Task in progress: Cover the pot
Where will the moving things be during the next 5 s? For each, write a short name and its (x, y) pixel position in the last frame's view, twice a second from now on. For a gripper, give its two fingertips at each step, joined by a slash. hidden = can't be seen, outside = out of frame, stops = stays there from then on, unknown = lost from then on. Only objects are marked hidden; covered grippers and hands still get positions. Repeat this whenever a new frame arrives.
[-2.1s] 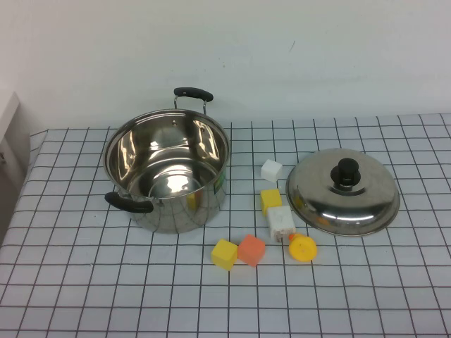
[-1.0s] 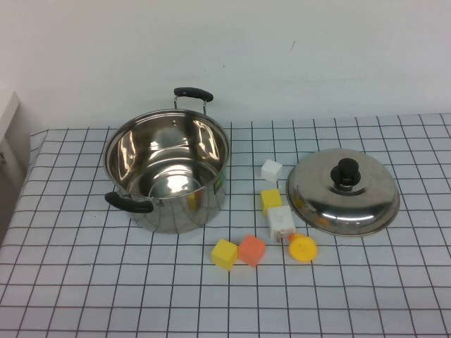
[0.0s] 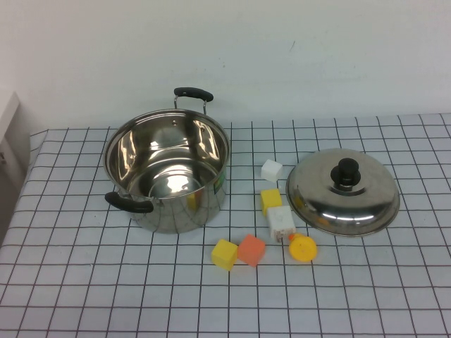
steel pot lid with black knob: (342, 192) (342, 192) (342, 192) (342, 192) (342, 192) (347, 191) (350, 172) (309, 150) (239, 136) (170, 121) (168, 132)
robot's right gripper: outside outside (404, 102)/(445, 94) (356, 120)/(390, 115) (337, 145)/(366, 142) (336, 167)/(362, 164) (344, 161)/(363, 158) (350, 65)/(374, 56) (219, 65)/(240, 51) (157, 90)/(176, 78) (155, 119)/(172, 109)

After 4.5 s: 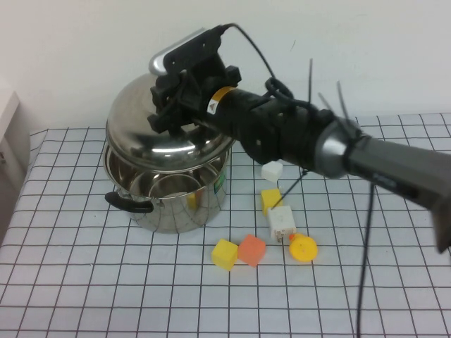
steel pot lid with black knob: (170, 121) (168, 132) (166, 142) (166, 147) (168, 151) stops
robot's right gripper: (157, 90)/(176, 78) (155, 119)/(172, 109) (154, 118)/(172, 108) (153, 117)/(171, 108) (155, 125)/(172, 116) (153, 127)/(174, 116) (153, 50)/(169, 42) (233, 33)/(236, 32) (420, 166)/(422, 164) outside outside

